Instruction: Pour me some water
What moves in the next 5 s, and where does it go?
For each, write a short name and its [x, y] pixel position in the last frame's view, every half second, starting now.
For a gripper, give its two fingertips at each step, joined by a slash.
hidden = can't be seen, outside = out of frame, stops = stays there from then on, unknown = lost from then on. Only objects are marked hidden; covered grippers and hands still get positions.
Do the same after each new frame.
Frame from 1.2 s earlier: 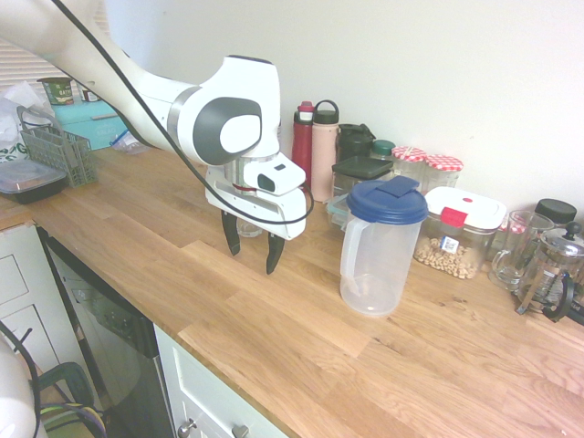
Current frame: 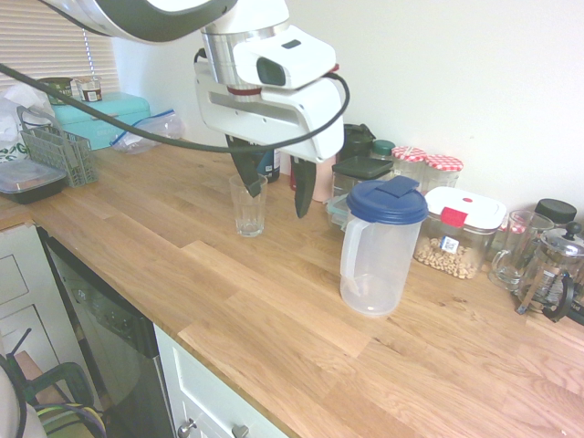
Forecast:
clear pitcher with blue lid: [381, 246] [381, 246] [381, 246] [381, 246] [381, 246] [378, 236] [341, 200] [284, 163] [276, 169] [280, 175] [286, 181]
gripper: [305, 211]/[261, 192] [351, 244]/[307, 224] [379, 252]/[334, 233] [378, 253]/[343, 238] [367, 247]/[353, 241] [360, 247]/[357, 245] [329, 174]/[325, 173] [280, 145]/[276, 145] [278, 135]/[275, 137] [291, 146]/[288, 148] [292, 149]/[289, 151]

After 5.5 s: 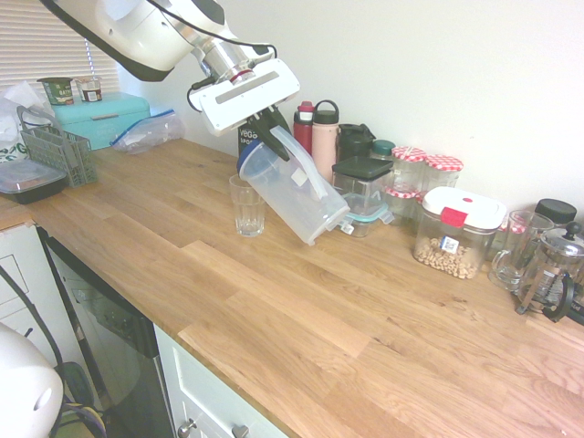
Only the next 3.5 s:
clear pitcher with blue lid: [291, 186] [290, 162] [338, 158] [350, 204] [371, 226] [392, 245] [403, 255] [405, 255]
gripper: [290, 148]/[287, 150] [284, 118]/[280, 120] [334, 125]/[330, 126] [333, 179]/[329, 179] [361, 220]/[357, 219] [367, 241]/[363, 239] [380, 252]/[376, 250] [385, 250]/[379, 247]

